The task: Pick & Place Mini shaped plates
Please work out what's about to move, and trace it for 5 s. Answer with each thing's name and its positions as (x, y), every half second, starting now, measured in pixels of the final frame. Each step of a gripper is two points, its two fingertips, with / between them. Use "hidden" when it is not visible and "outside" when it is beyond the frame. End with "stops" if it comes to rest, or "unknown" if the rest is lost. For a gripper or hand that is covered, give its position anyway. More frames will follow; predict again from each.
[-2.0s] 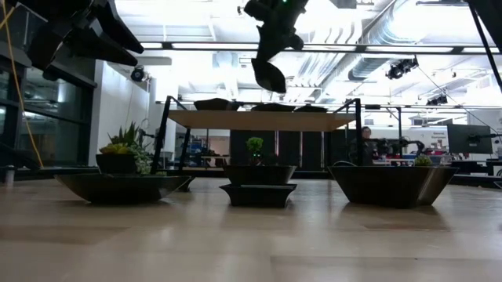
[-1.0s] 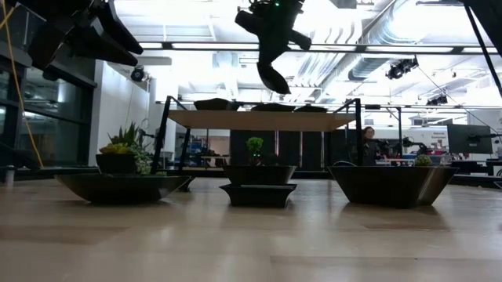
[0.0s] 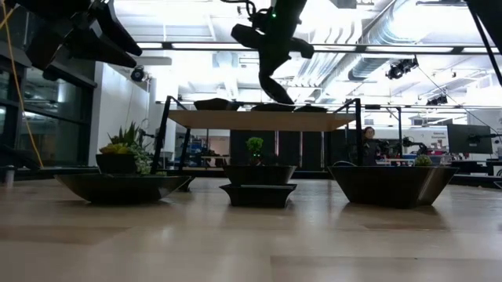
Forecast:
black oval dish: (277, 90) (271, 108) stops
robot's left gripper: (141, 52)/(136, 63) (140, 52)/(135, 64) (139, 55)/(134, 66) (142, 62)/(138, 71) (155, 77)/(151, 86) (146, 79)/(143, 86) (141, 90)/(136, 97) stops
robot's right gripper: (262, 79)/(262, 79) (261, 80)/(266, 80) (271, 68)/(275, 67) (302, 75)/(305, 74) (326, 66)/(330, 67) (334, 72)/(334, 73) (338, 66)/(338, 66) (331, 99)/(327, 97) (310, 117)/(295, 105) (314, 165)/(294, 149) (302, 168)/(285, 155)

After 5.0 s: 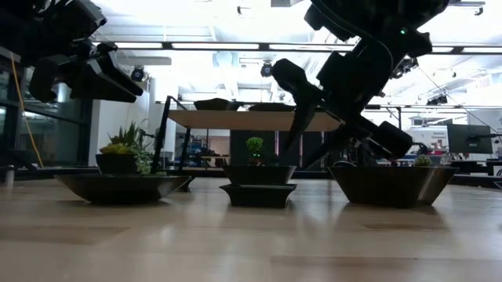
black square bowl: (260, 177) (260, 177) (260, 177) (255, 177) (251, 176) (246, 165) (232, 137) (207, 85) (195, 65) (194, 67) (193, 71)
robot's left gripper: (141, 90)/(135, 97) (141, 90)/(134, 97) (141, 91)/(134, 97) (141, 91)/(134, 97) (141, 91)/(134, 97) (141, 91)/(134, 97) (144, 76)/(134, 86) (144, 56)/(134, 74) (160, 56)/(152, 76) (174, 59)/(165, 81) (173, 72)/(162, 94)
robot's right gripper: (302, 168)/(285, 155) (299, 171)/(283, 159) (296, 182)/(283, 173) (289, 170)/(285, 166) (287, 168)/(287, 168) (283, 161)/(283, 161) (272, 131)/(272, 131) (249, 86)/(249, 86) (237, 73)/(237, 73) (237, 80)/(237, 80) (239, 81)/(239, 81)

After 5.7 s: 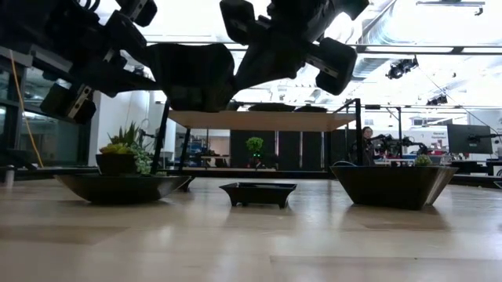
black square bowl: (191, 76) (187, 69) (185, 68) (182, 66) (182, 58) (184, 55) (191, 71) (201, 75) (210, 80) (215, 87) (216, 97)
robot's left gripper: (166, 77)/(160, 88) (161, 75)/(154, 87) (156, 80)/(155, 82) (153, 79)/(153, 80) (154, 79)/(154, 79) (154, 83)/(154, 83) (168, 96)/(168, 96) (187, 64)/(187, 64) (195, 63)/(195, 63) (200, 90)/(200, 90) (201, 93)/(201, 93)
robot's right gripper: (235, 84)/(235, 84) (229, 76)/(229, 76) (228, 75)/(228, 75) (227, 73)/(227, 73) (233, 82)/(219, 71) (233, 55)/(220, 42) (265, 57)/(258, 51) (290, 91)/(283, 90) (299, 106)/(294, 105) stops

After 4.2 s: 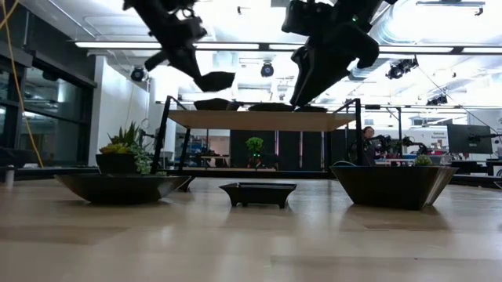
black square bowl: (214, 81) (215, 91) (216, 100) (215, 105) stops
robot's left gripper: (198, 79)/(198, 79) (201, 93)/(201, 93) (202, 93)/(201, 94) (197, 80)/(192, 82) (164, 75)/(157, 76) (148, 110)/(137, 113) (125, 160)/(111, 166) (146, 167)/(134, 175) (153, 174)/(141, 181) (152, 176)/(140, 184) (157, 178)/(146, 186)
robot's right gripper: (298, 105)/(293, 105) (298, 105)/(293, 105) (299, 105)/(293, 105) (300, 107)/(295, 106) (307, 111)/(301, 110) (307, 111)/(302, 110) (320, 117)/(314, 116) (317, 116)/(311, 115) (315, 115)/(309, 114) stops

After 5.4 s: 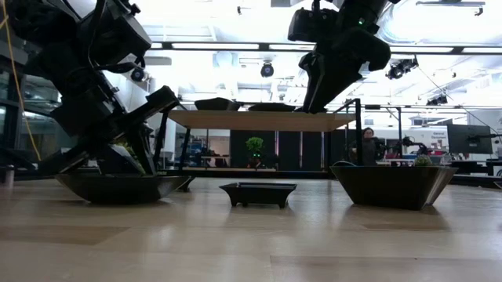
black footed mini plate: (173, 183) (172, 183) (187, 168) (209, 143) (218, 133) (219, 132) (220, 130) (221, 129) stops
robot's left gripper: (153, 181)/(150, 183) (152, 182)/(152, 182) (170, 166)/(170, 166) (190, 145)/(190, 145) (199, 135)/(199, 135) (197, 137)/(197, 137) (203, 132)/(203, 132) (205, 130)/(205, 130) stops
robot's right gripper: (312, 113)/(306, 112) (312, 113)/(306, 112) (315, 106)/(310, 107) (296, 82)/(282, 81) (256, 83)/(261, 92) (247, 95)/(255, 111) (254, 104)/(262, 120) (255, 104)/(263, 119) (246, 109)/(254, 124) (240, 114)/(248, 130) (239, 112)/(246, 127)

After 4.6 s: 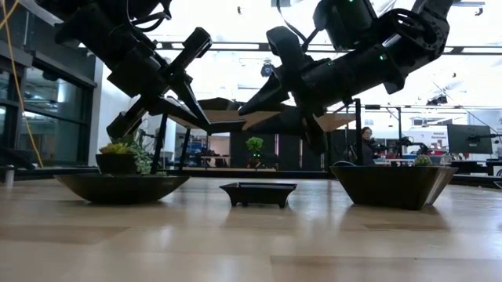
black footed mini plate: (223, 128) (223, 127) (223, 127) (224, 125) (226, 123) (230, 114) (265, 80) (300, 55) (317, 52) (329, 55) (315, 90)
robot's left gripper: (206, 128)/(206, 128) (206, 128)/(206, 128) (207, 128)/(207, 128) (207, 127)/(207, 127) (209, 125)/(205, 130) (211, 103)/(200, 117) (184, 88)/(172, 101) (159, 75)/(145, 87) (153, 59)/(142, 72) (152, 52)/(141, 65) (150, 56)/(138, 69)
robot's right gripper: (239, 113)/(247, 128) (239, 113)/(246, 126) (241, 116)/(244, 122) (243, 120)/(243, 120) (242, 119)/(242, 119) (243, 114)/(243, 114) (276, 77)/(276, 77) (311, 52)/(311, 52) (327, 55)/(327, 55) (340, 46)/(340, 46) (322, 89)/(322, 89)

